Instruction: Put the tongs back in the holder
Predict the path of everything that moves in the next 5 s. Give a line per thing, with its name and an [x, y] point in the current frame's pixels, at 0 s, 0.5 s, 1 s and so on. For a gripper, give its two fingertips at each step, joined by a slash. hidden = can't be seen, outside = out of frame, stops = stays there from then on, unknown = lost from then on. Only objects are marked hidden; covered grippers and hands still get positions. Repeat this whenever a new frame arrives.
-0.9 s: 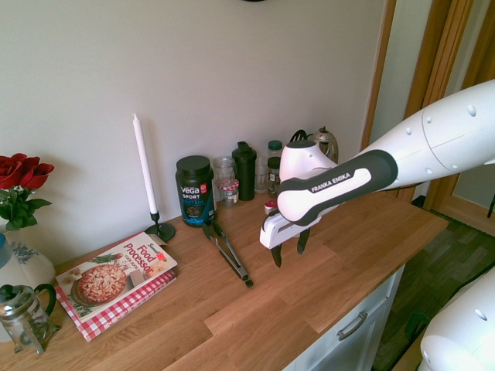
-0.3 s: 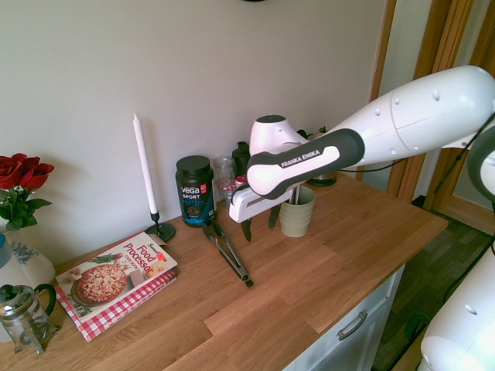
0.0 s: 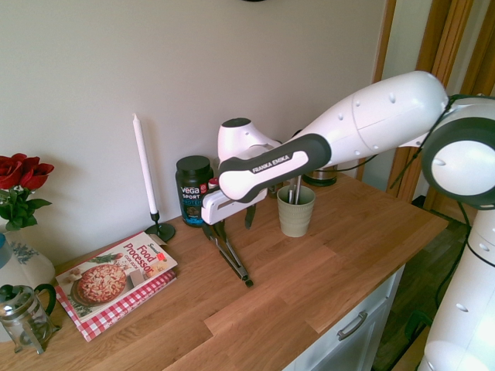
black and steel tongs: [227, 252] [227, 252] [227, 252] [226, 253] [226, 254] [227, 253] [227, 231] [234, 193] [245, 134] [258, 138] [271, 142]
robot gripper: [224, 241]/[247, 228] [203, 249]/[226, 236] [202, 254]/[222, 242] [206, 254]/[221, 245] [211, 253]/[220, 247] [214, 252]/[219, 248] [213, 233]/[217, 230] [217, 189]/[222, 186] [231, 129]/[237, 126] [246, 134]/[252, 131] [261, 140]/[267, 137]

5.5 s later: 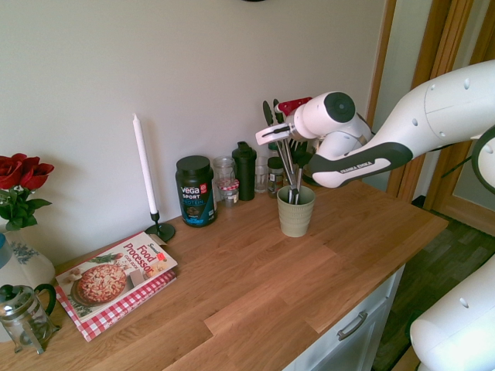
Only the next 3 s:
black and steel tongs: [283, 145] [289, 163] [292, 174] [294, 182] [291, 182] stops
robot gripper: [275, 145]/[281, 141] [280, 162]/[286, 159] [284, 172]/[292, 168] [283, 180]/[302, 171] [278, 171]/[300, 161] [275, 175]/[300, 165] [275, 188]/[301, 177]

